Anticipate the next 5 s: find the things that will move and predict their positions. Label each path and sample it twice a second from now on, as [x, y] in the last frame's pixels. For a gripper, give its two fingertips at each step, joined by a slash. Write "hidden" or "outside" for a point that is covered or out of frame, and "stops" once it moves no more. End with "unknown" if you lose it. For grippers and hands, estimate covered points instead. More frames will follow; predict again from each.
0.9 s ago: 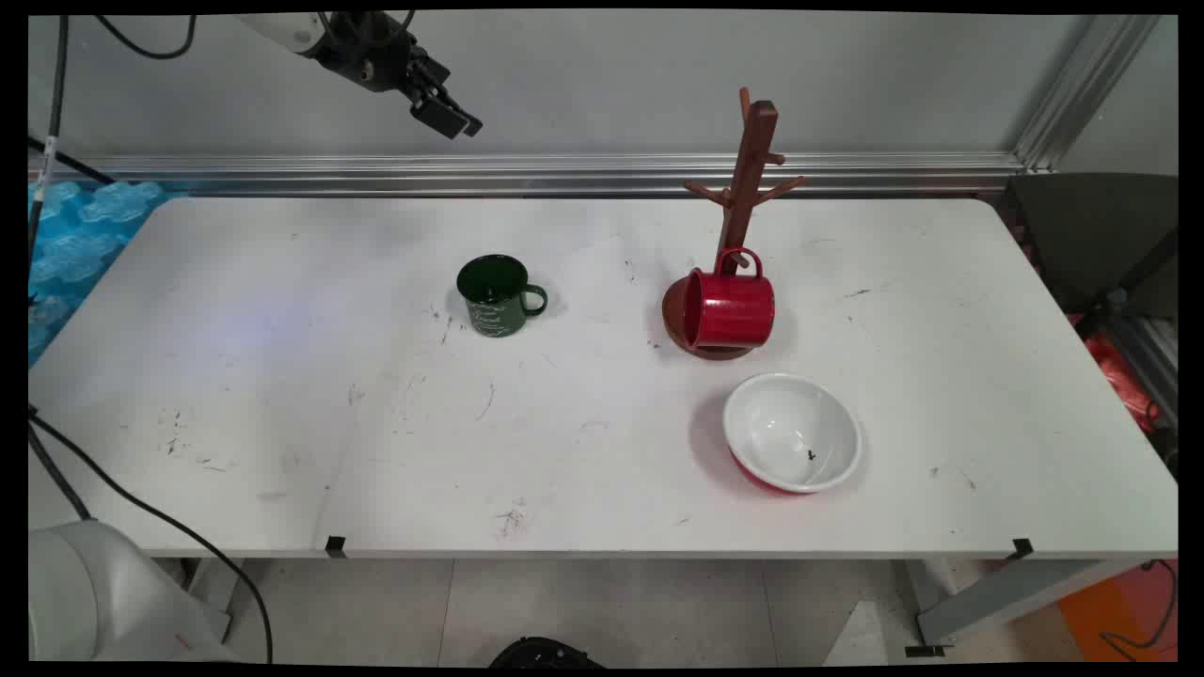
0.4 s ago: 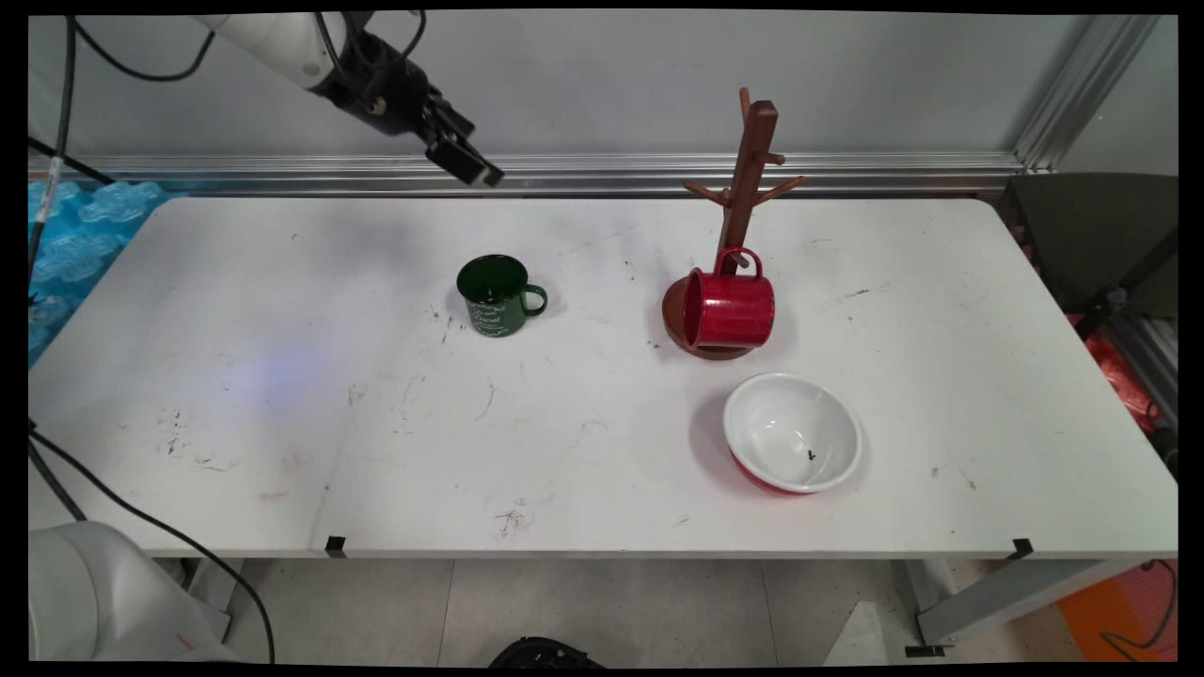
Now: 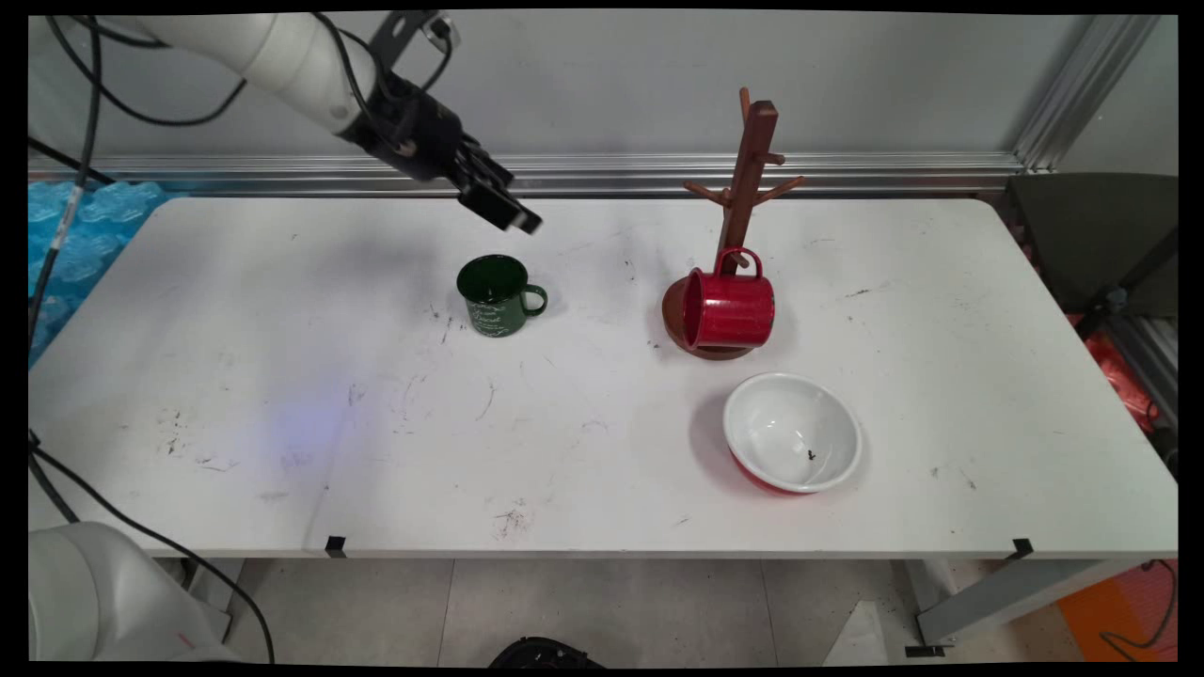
black robot gripper: [538, 224]/[512, 179] [588, 266]/[561, 220] [628, 301]/[602, 256] [662, 320]/[636, 275] [686, 328]/[660, 285] [706, 337]/[682, 294] [721, 338]/[696, 298] [726, 332]/[711, 311] [729, 334]/[719, 320] stops

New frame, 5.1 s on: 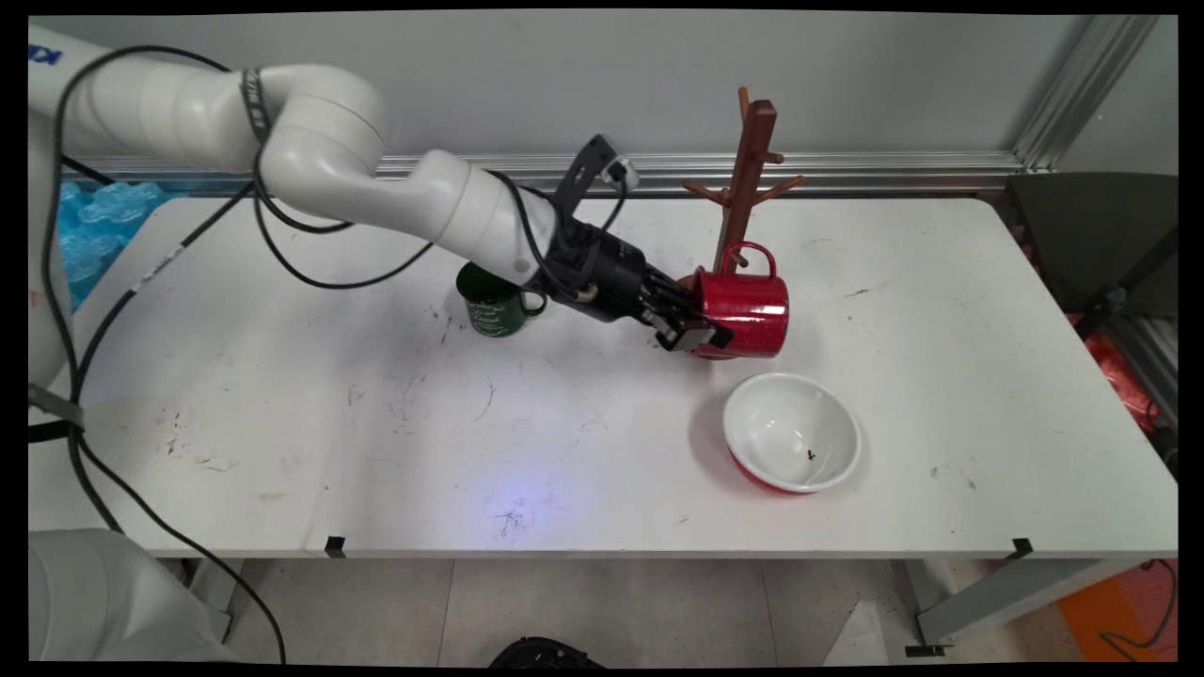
red mug: [741, 310] [699, 309] [645, 307] [575, 313] [525, 318] [497, 325] [476, 339] [478, 341] [479, 343] [483, 345] [489, 348]
black robot gripper: [730, 338]/[720, 323] [682, 337]/[676, 322] [625, 333]/[622, 318] [551, 336]/[551, 321] [496, 341]/[499, 326] [467, 345]/[471, 330] [442, 358]/[448, 343] [444, 360]/[449, 345] [445, 362]/[451, 347] [449, 364]/[455, 349] [455, 367]/[461, 352]

